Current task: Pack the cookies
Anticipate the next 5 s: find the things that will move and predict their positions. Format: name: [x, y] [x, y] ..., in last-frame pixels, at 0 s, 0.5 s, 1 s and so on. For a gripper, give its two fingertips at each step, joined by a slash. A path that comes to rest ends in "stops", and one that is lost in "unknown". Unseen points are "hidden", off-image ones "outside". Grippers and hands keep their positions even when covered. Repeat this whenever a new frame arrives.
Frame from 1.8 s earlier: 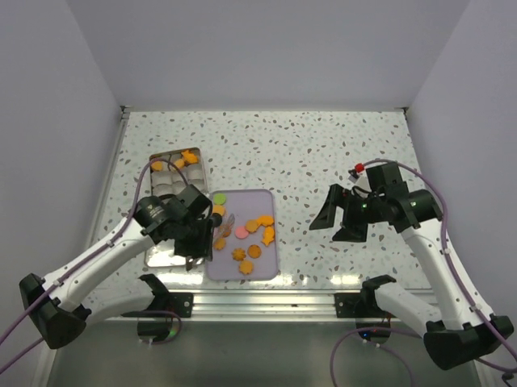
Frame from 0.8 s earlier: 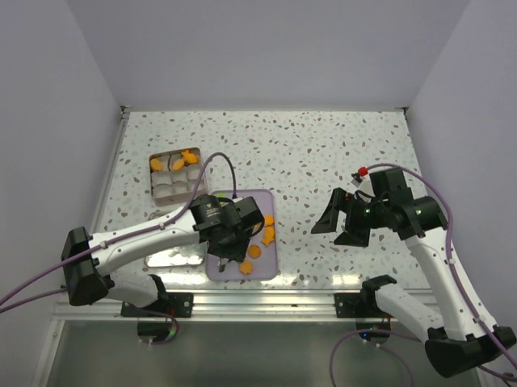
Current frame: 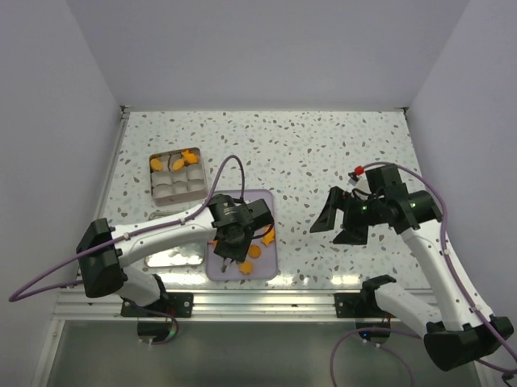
metal tongs: [239, 245] [207, 220] [175, 194] [160, 182] [171, 189] [197, 208] [224, 227] [238, 237] [238, 236] [239, 236] [242, 236]
robot's left gripper: [228, 258]/[237, 261] [202, 214]/[212, 214] [158, 197]/[167, 195] [157, 201]/[167, 199] [156, 200]/[169, 198] [170, 192]/[182, 190] [221, 232]/[232, 235] [225, 250]/[236, 254] [224, 250]/[235, 256] [228, 252]/[238, 259] [229, 258]/[238, 265]

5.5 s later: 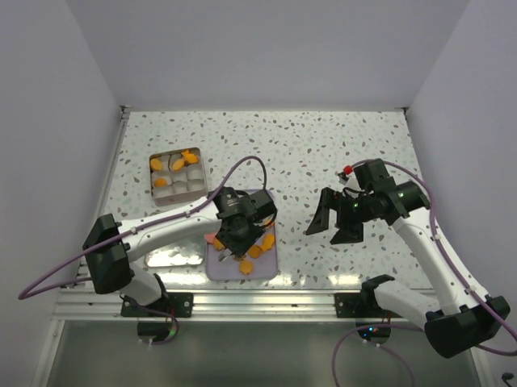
metal tongs: [244, 236] [243, 237] [234, 225] [208, 187] [194, 184] [180, 181] [188, 196] [205, 221] [219, 242] [223, 250] [225, 252]
orange fish-shaped cookie: [267, 221] [266, 220] [255, 206] [224, 165] hidden hidden hidden hidden [181, 177] stops
robot's left gripper: [229, 247]/[238, 256] [232, 246]/[240, 252] [230, 241]/[237, 246] [187, 198]/[196, 198] [173, 196]/[182, 195] [172, 197]/[183, 196] [172, 194]/[184, 193] [197, 204]/[209, 205] [208, 262]/[219, 265] [211, 269]/[223, 273] [211, 270]/[223, 274]

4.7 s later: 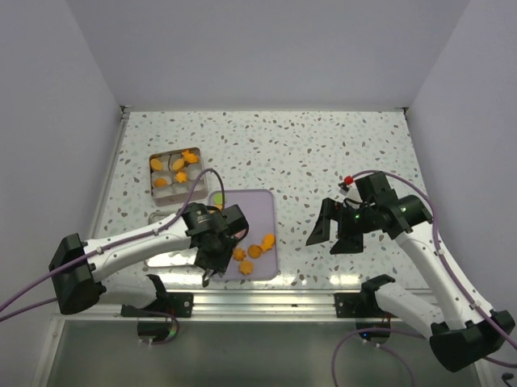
metal tongs: [225, 253] [226, 251] [225, 252] [229, 245] [225, 196] [195, 173] [192, 176] [195, 177] [206, 213] [206, 237] [200, 230]
round pink cookie: [241, 231] [241, 231] hidden hidden [235, 173] hidden hidden hidden [195, 172] stops
robot's left gripper: [210, 271]/[222, 275] [213, 268]/[225, 273] [210, 268]/[221, 273] [216, 261]/[226, 266] [217, 218]/[227, 220] [187, 187]/[197, 187] [186, 189]/[198, 189] [186, 190]/[200, 190] [197, 234]/[210, 235] [196, 256]/[208, 258] [196, 256]/[208, 257]

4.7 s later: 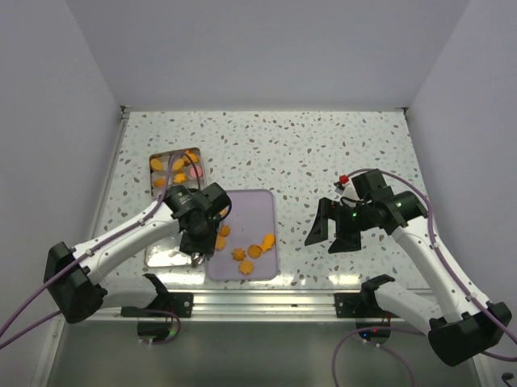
metal tongs: [207, 239] [194, 223] [182, 207] [169, 191] [158, 200] [158, 200] [194, 197] [207, 221] [211, 230] [212, 231] [209, 211]
robot's left gripper: [196, 256]/[208, 258] [198, 255]/[208, 257] [204, 238]/[214, 239] [172, 207]/[182, 205] [154, 214]/[164, 212] [153, 215]/[166, 212] [185, 214]/[197, 214] [202, 244]/[214, 245] [201, 250]/[214, 250] [202, 250]/[215, 251] [206, 244]/[216, 245]

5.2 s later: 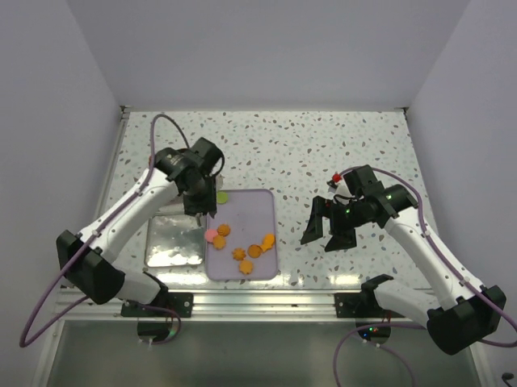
metal tongs: [208, 200] [181, 194] [175, 201] [173, 193] [192, 208] [208, 220] [210, 218] [212, 217] [214, 209] [213, 195] [197, 196]
robot's left gripper: [203, 217]/[213, 217] [174, 208]/[184, 207] [171, 219]/[181, 218] [169, 213]/[182, 211] [186, 219]/[199, 218] [198, 239]/[211, 239] [201, 237]/[213, 237] [204, 235]/[216, 235] [205, 234]/[215, 235] [208, 210]/[217, 211] [183, 206]/[193, 205]

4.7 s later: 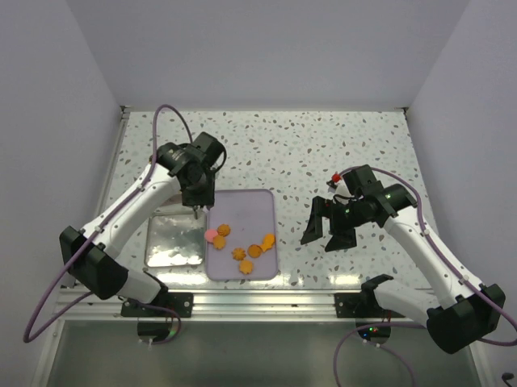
metal tongs: [204, 190] [191, 201] [189, 203] [190, 197] [210, 181] [235, 166] [252, 153] stops
robot's left gripper: [198, 207]/[208, 207] [182, 215]/[191, 214] [183, 215]/[194, 215] [180, 211]/[197, 211] [176, 222]/[191, 221] [215, 217]/[228, 217] [241, 173]/[253, 173] [237, 170]/[259, 167] [210, 175]/[234, 172] [177, 230]/[193, 229] [185, 233]/[199, 233]

